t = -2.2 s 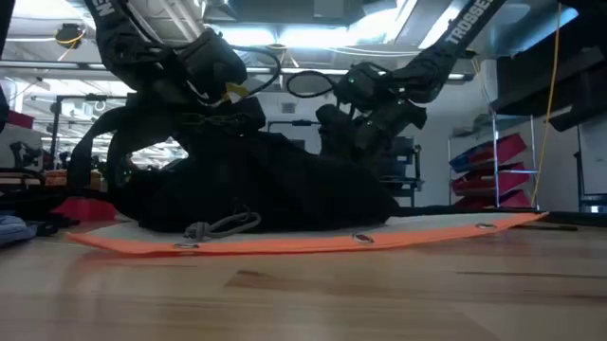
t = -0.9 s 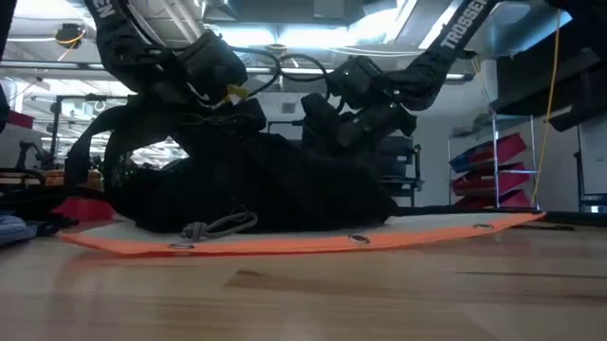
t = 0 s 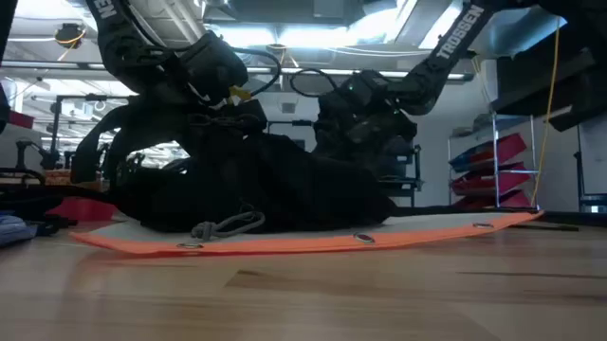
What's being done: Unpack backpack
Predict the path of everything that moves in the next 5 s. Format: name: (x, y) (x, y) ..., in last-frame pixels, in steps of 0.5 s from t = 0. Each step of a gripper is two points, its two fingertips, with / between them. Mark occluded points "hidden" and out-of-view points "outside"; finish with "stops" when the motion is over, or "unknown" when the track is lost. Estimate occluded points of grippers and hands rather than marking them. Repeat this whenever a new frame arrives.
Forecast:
black backpack: (254, 182) (254, 182) (260, 182) (264, 180) (267, 179) (267, 179) (267, 181) (267, 181) (267, 181) (267, 181) (266, 188)
smartphone in pink case: hidden (341, 178) (390, 148) (397, 75) (397, 25) (365, 64) (394, 197) (413, 194) (451, 284) stops
left gripper: (224, 172)/(230, 170) (224, 172)/(230, 170) (229, 170)/(234, 169) (282, 98)/(285, 94) (318, 33)/(318, 29) (280, 0)/(280, 0) (259, 83)/(259, 75) (272, 74)/(272, 65) (303, 63)/(303, 54) (270, 0)/(270, 0) (260, 17)/(260, 9)
right gripper: (327, 193)/(333, 196) (368, 184)/(374, 183) (414, 141)/(420, 138) (434, 72)/(441, 68) (452, 30)/(460, 24) (465, 95)/(474, 89) (484, 217)/(495, 152) (526, 216)/(465, 120) (526, 85)/(493, 43) (337, 136)/(333, 110) (283, 156)/(266, 152)

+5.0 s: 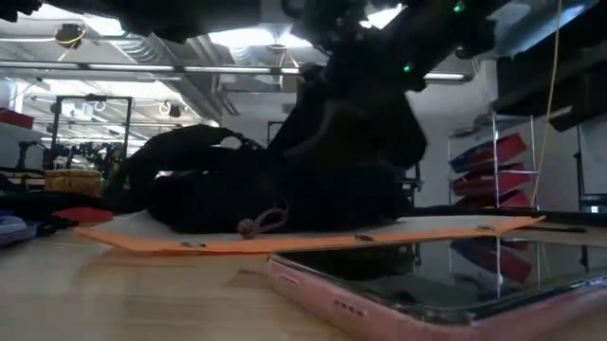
black backpack: (266, 188) (271, 168) (277, 149) (283, 130) (313, 74) (401, 69) (470, 80) (504, 106) (533, 117) (563, 113) (539, 109)
left gripper: (260, 17)/(260, 9) (254, 11)/(254, 6) (248, 6)/(248, 3) (242, 0)/(242, 0) (266, 9)/(266, 4) (274, 93)/(276, 88) (280, 146)/(283, 141) (281, 151)/(284, 146) (300, 124)/(303, 119) (356, 79)/(359, 74) (409, 105)/(412, 91)
right gripper: (283, 156)/(266, 152) (289, 121)/(276, 116) (295, 85)/(286, 80) (302, 49)/(297, 44) (318, 0)/(313, 0) outside outside outside outside outside outside

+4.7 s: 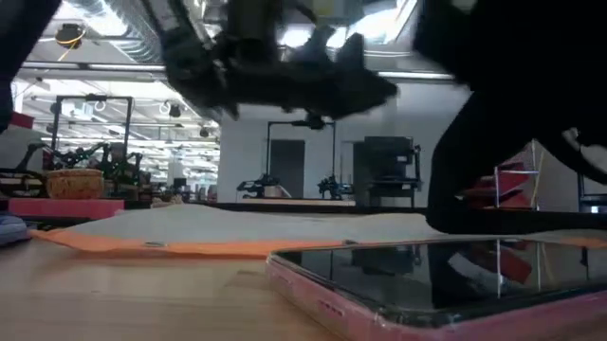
black backpack: (560, 102) (526, 114) (505, 131) (506, 147) (507, 153) (504, 156) stops
left gripper: (393, 96)/(397, 88) (420, 112)/(422, 93) (426, 131)/(428, 117) (407, 175)/(412, 167) (401, 175)/(408, 166) (348, 187)/(362, 176) (290, 189)/(301, 183) (239, 174)/(244, 164) (221, 168)/(222, 151) stops
right gripper: outside outside (396, 71)/(389, 66) (387, 124)/(379, 118) (399, 137)/(388, 126) (386, 115)/(374, 104) (351, 95)/(344, 89) (303, 128)/(299, 124) (288, 204)/(281, 201) (268, 171)/(261, 165) (294, 193)/(288, 188)

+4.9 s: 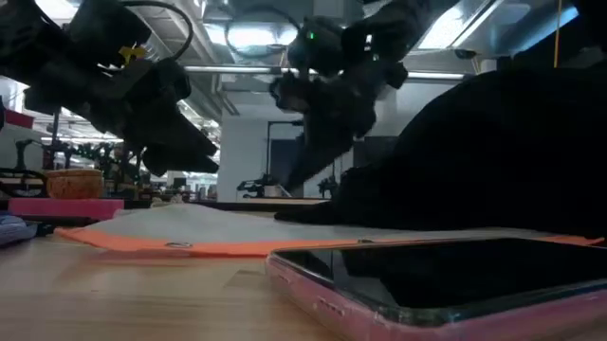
white mesh pouch with orange trim: (315, 230) (315, 230) (313, 229) (310, 229) (309, 228) (308, 228) (307, 227) (303, 222) (278, 206) (244, 173) (238, 150)
left gripper: (217, 170)/(217, 151) (237, 177)/(239, 171) (245, 198)/(248, 194) (252, 219)/(257, 216) (255, 228)/(261, 225) (256, 229)/(262, 225) (256, 230)/(262, 225) (256, 230)/(262, 225) (267, 121)/(273, 106) (244, 63)/(254, 49) (225, 48)/(246, 51)
right gripper: (289, 191)/(284, 187) (311, 200)/(304, 196) (314, 207)/(306, 204) (317, 213)/(307, 211) (311, 218)/(302, 216) (300, 220)/(293, 218) (294, 222)/(288, 220) (290, 203)/(285, 200) (290, 178)/(285, 175) (284, 127)/(278, 123) (284, 95)/(279, 92)

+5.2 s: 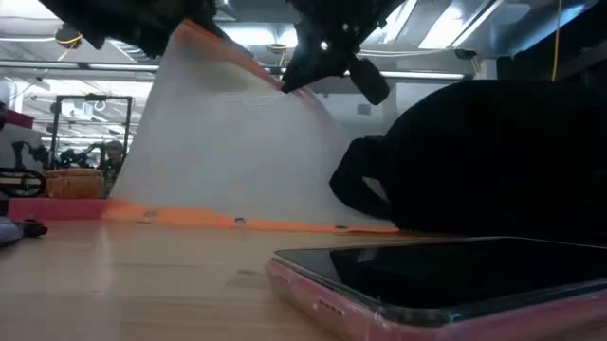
white mesh pouch with orange trim: (245, 147) (250, 148) (258, 151) (266, 157) (271, 163) (275, 164) (278, 156) (291, 129) (286, 122) (277, 168) (281, 178)
white face mask: (171, 214) (172, 214) (177, 212) (186, 211) stops
left gripper: (224, 45)/(251, 56) (242, 55)/(258, 57) (255, 70)/(261, 65) (244, 90)/(256, 86) (256, 109)/(265, 105) (269, 114)/(274, 110) (271, 102)/(276, 98) (267, 73)/(271, 69) (236, 65)/(242, 60) (263, 152)/(269, 148) (283, 161)/(288, 157)
right gripper: (286, 93)/(282, 90) (289, 93)/(284, 91) (291, 93)/(287, 92) (292, 95)/(287, 93) (289, 91)/(284, 89) (287, 88)/(283, 85) (290, 88)/(285, 83) (301, 96)/(294, 87) (315, 110)/(310, 104) (316, 109)/(308, 94) (324, 126)/(309, 111)

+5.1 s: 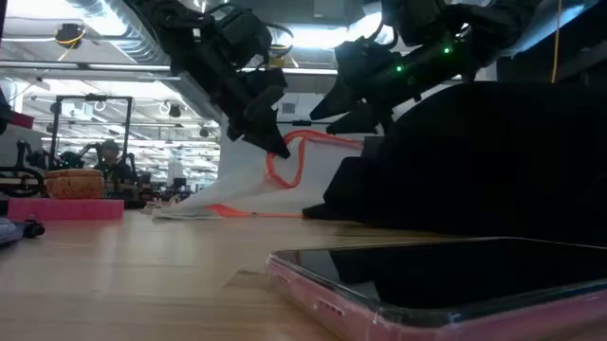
white mesh pouch with orange trim: (283, 178) (283, 178) (283, 178) (286, 169) (292, 160) (300, 156) (296, 166) stops
left gripper: (285, 158)/(290, 154) (287, 157)/(292, 153) (292, 153)/(297, 150) (289, 138)/(294, 134) (287, 124)/(292, 120) (286, 124)/(291, 120) (276, 141)/(280, 137) (269, 154)/(274, 150) (267, 157)/(272, 153) stops
right gripper: (326, 131)/(310, 117) (303, 120)/(298, 117) (302, 139)/(297, 135) (309, 126)/(305, 123) (315, 110)/(311, 107) (296, 97)/(291, 92) (216, 137)/(207, 130) (198, 193)/(182, 188) (198, 208)/(182, 204) (202, 213)/(188, 209) (205, 217)/(193, 213)

